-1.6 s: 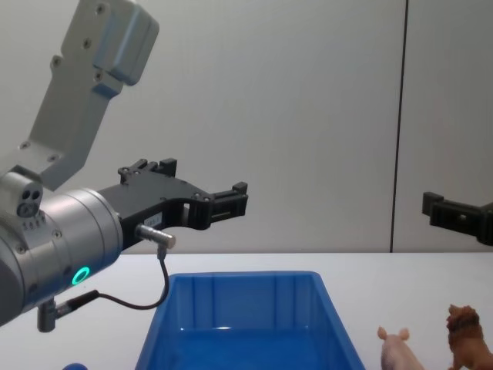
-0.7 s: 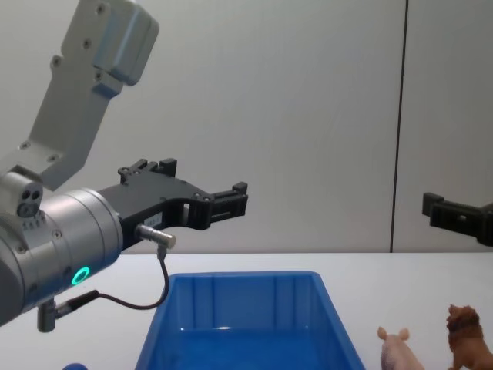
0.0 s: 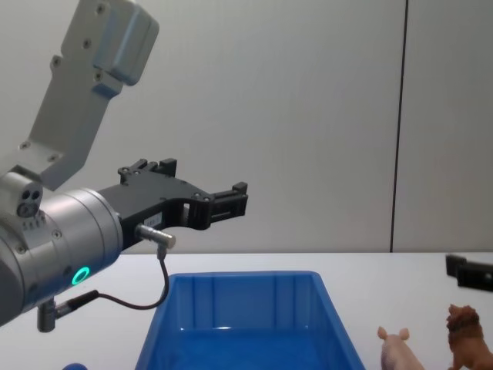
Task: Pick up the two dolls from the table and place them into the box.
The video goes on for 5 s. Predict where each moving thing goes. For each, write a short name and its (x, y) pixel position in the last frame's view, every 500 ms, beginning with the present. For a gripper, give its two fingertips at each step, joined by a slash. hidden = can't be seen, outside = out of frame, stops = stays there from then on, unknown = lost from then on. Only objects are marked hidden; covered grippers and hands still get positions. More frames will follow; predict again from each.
brown toy lion: (473, 349) (473, 349) (472, 349) (469, 349) (461, 330) (419, 286) (357, 233) (255, 333) (221, 365) stops
right gripper: (453, 264)/(491, 239) (453, 318)/(491, 290) (455, 355)/(491, 330) (462, 366)/(491, 355) (462, 352)/(491, 340) (423, 309)/(454, 294) (362, 258)/(393, 245) (283, 265)/(316, 249) (267, 274)/(315, 252) (322, 288)/(376, 264) (364, 325)/(420, 298)

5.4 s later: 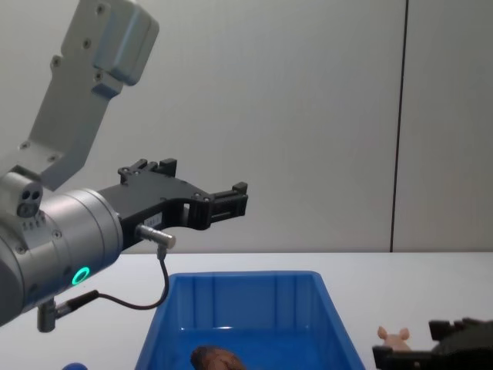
pink toy pig: (401, 359) (401, 359) (404, 358) (412, 326) (398, 264) (330, 240) (277, 323) (269, 351) stops
left gripper: (169, 165)/(241, 190) (169, 165)/(241, 190) (169, 165)/(241, 190) (169, 165)/(241, 190) (169, 165)/(241, 190) (169, 165)/(241, 190) (169, 165)/(241, 190) (169, 165)/(241, 190) (168, 166)/(240, 191) (140, 186)/(213, 210) (76, 236)/(155, 257)
right gripper: (381, 357)/(437, 330) (381, 368)/(435, 363) (404, 368)/(436, 368) (404, 351)/(439, 339) (387, 289)/(421, 275) (321, 266)/(354, 251) (269, 272)/(310, 252) (293, 274)/(342, 249) (337, 281)/(387, 252) (362, 285)/(411, 255) (369, 286)/(418, 256)

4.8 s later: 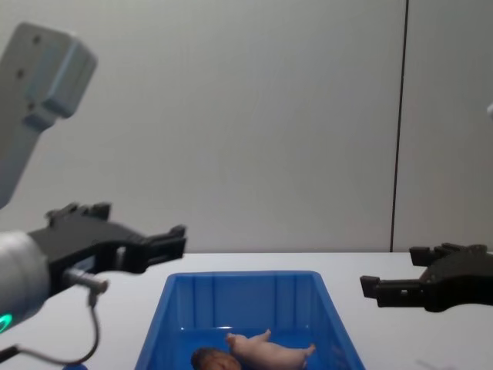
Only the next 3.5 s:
blue toy duck: (74, 368) (74, 368) hidden hidden (73, 368) (67, 368) (66, 346) (121, 254)
left gripper: (103, 210)/(180, 233) (36, 274)/(119, 294) (8, 332)/(90, 352) (15, 353)/(95, 362) (25, 368)/(96, 368) (44, 368)/(82, 368) (45, 348)/(83, 362) (103, 257)/(136, 270)

